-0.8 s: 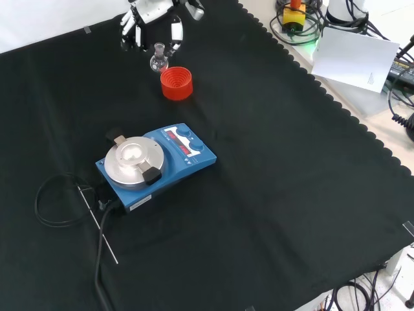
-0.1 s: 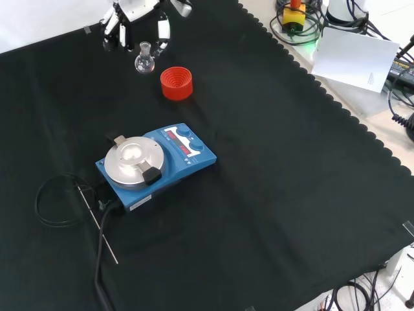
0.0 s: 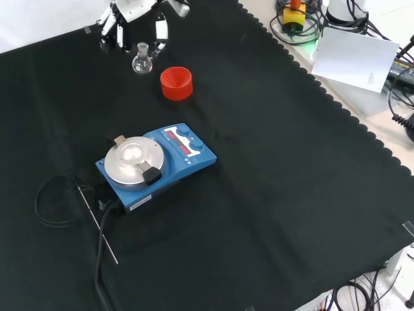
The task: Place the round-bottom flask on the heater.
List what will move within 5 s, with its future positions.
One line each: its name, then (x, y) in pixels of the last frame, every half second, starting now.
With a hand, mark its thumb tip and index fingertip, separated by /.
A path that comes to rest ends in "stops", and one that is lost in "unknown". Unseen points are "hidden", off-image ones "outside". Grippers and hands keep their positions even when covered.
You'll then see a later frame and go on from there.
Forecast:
clear glass round-bottom flask: (142, 61) (132, 75) (131, 94) (128, 106) (125, 118) (126, 128) (128, 135) (129, 139) (130, 142) stops
white five-fingered robot hand: (149, 57)/(132, 51) (140, 70)/(122, 65) (139, 89)/(120, 86) (137, 101)/(117, 99) (134, 113)/(114, 113) (136, 123)/(116, 123) (138, 130)/(119, 129) (139, 133)/(120, 134) (140, 136)/(121, 138) stops

